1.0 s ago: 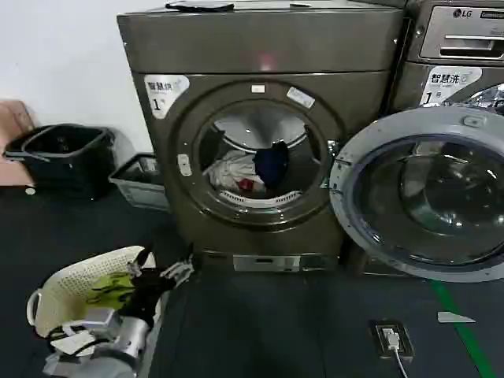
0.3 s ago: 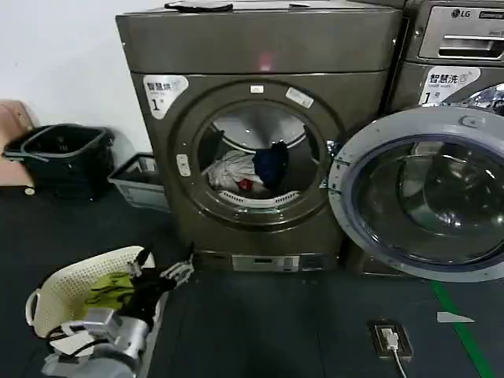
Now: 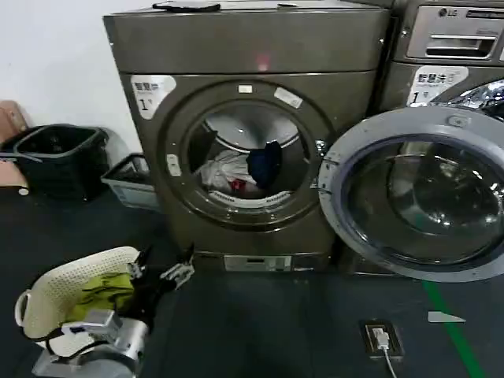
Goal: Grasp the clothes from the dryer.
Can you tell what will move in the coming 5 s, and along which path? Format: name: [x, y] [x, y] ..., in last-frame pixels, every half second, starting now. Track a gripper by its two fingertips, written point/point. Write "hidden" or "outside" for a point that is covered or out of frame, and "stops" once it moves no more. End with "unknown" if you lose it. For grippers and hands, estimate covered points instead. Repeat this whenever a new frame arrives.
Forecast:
white garment with red print: [227, 172] [220, 172] [209, 173] [205, 174] [201, 178] [198, 185] [195, 193] [193, 201] [192, 210] [191, 220] [189, 228]

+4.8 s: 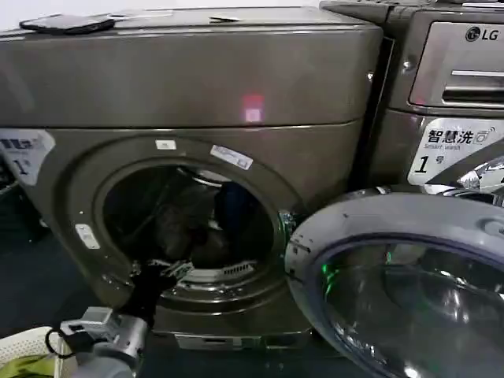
white garment with red print: [190, 225] [189, 233] [187, 240] [186, 246] [187, 246] [187, 246] [187, 246] [187, 246] [187, 246] [189, 246] [193, 244]
robot's left gripper: [150, 237]/[182, 236] [150, 237]/[183, 236] [162, 219]/[191, 218] [179, 190]/[204, 189] [189, 171]/[213, 172] [215, 178]/[233, 188] [212, 200]/[218, 219] [196, 208]/[197, 228] [194, 223]/[195, 225] [198, 228]/[198, 228] [205, 210]/[205, 210]

